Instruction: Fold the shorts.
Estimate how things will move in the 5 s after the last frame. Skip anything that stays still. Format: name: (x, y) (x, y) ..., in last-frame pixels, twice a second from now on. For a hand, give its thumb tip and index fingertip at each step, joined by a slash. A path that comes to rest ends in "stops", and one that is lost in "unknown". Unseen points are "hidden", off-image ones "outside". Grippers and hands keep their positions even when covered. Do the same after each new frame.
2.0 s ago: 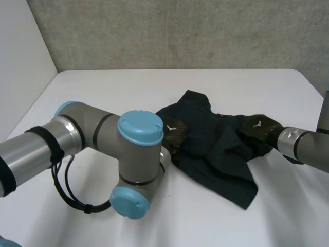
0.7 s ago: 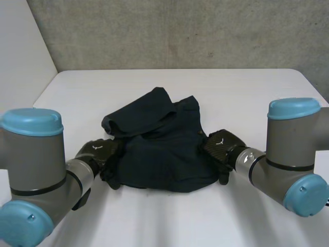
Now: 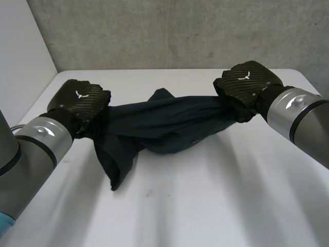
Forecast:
dark shorts: (157, 126) (167, 151) (166, 150) (156, 116) (156, 105) (163, 109) (171, 112) (171, 119) (170, 124) stops
left robot hand: (100, 131)/(108, 105) (99, 161)/(107, 135) (101, 180)/(107, 155) (77, 115)/(84, 94) (78, 101)/(85, 83) (96, 122)/(102, 105) (114, 143)/(120, 127) (107, 162)/(115, 142) (102, 170)/(111, 149) (109, 163)/(117, 144) (109, 157)/(118, 140)
right robot hand: (232, 114)/(220, 95) (214, 140)/(203, 117) (211, 132)/(203, 112) (225, 95)/(212, 76) (226, 95)/(213, 77) (220, 119)/(207, 102) (213, 143)/(202, 127) (219, 152)/(209, 134) (224, 156)/(215, 138) stops

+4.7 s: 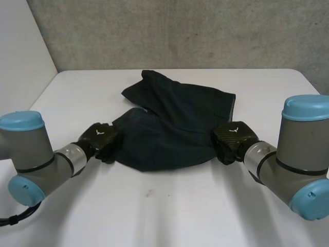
dark shorts: (172, 124) (172, 122) (172, 120) (172, 129) (172, 129) (174, 127) (172, 80) (174, 147) (176, 97) (177, 86) (177, 136)
left robot hand: (112, 161)/(120, 143) (108, 155)/(117, 138) (104, 150)/(114, 134) (101, 179)/(113, 158) (101, 173)/(113, 153) (103, 162)/(114, 146) (54, 54)/(64, 33) (106, 134)/(113, 119) (110, 101)/(116, 87) (110, 108)/(118, 93) (99, 178)/(111, 160)
right robot hand: (223, 161)/(213, 142) (224, 156)/(215, 137) (226, 151)/(217, 132) (226, 160)/(215, 140) (225, 162)/(214, 142) (225, 163)/(214, 143) (265, 44)/(250, 26) (230, 141)/(220, 127) (227, 108)/(217, 93) (227, 112)/(217, 96) (237, 175)/(224, 159)

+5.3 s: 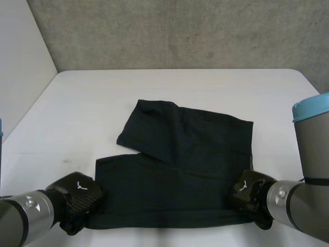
dark shorts: (176, 170) (174, 174) (174, 174) (173, 173) (173, 173) (173, 173) (172, 172) (173, 169) (177, 165) (178, 153) (179, 141)
left robot hand: (86, 222)/(102, 202) (109, 145)/(126, 115) (118, 141)/(132, 126) (117, 147)/(127, 133) (122, 144)/(133, 125) (119, 138)/(130, 120) (115, 143)/(124, 130) (106, 146)/(116, 116) (112, 217)/(122, 183) (120, 172)/(129, 145) (128, 126)/(136, 107)
right robot hand: (249, 217)/(233, 200) (247, 216)/(230, 198) (245, 217)/(228, 199) (244, 214)/(227, 196) (243, 214)/(226, 196) (242, 214)/(225, 196) (242, 214)/(224, 195) (244, 199)/(228, 179) (243, 184)/(229, 163) (241, 162)/(229, 143) (240, 141)/(229, 123)

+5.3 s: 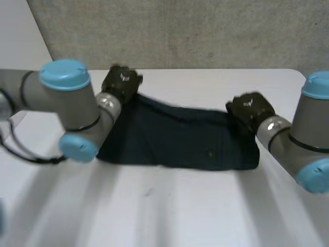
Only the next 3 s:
dark shorts: (180, 134) (191, 125) (193, 125) (204, 126) (203, 125) (191, 128) (185, 133)
left robot hand: (133, 99)/(140, 84) (148, 102)/(155, 86) (135, 137)/(145, 101) (127, 151)/(137, 106) (120, 139)/(129, 91) (137, 120)/(149, 75) (156, 111)/(172, 69)
right robot hand: (240, 128)/(229, 111) (236, 108)/(231, 94) (245, 143)/(237, 123) (267, 146)/(259, 126) (224, 127)/(215, 108) (195, 115)/(182, 88) (204, 111)/(187, 76)

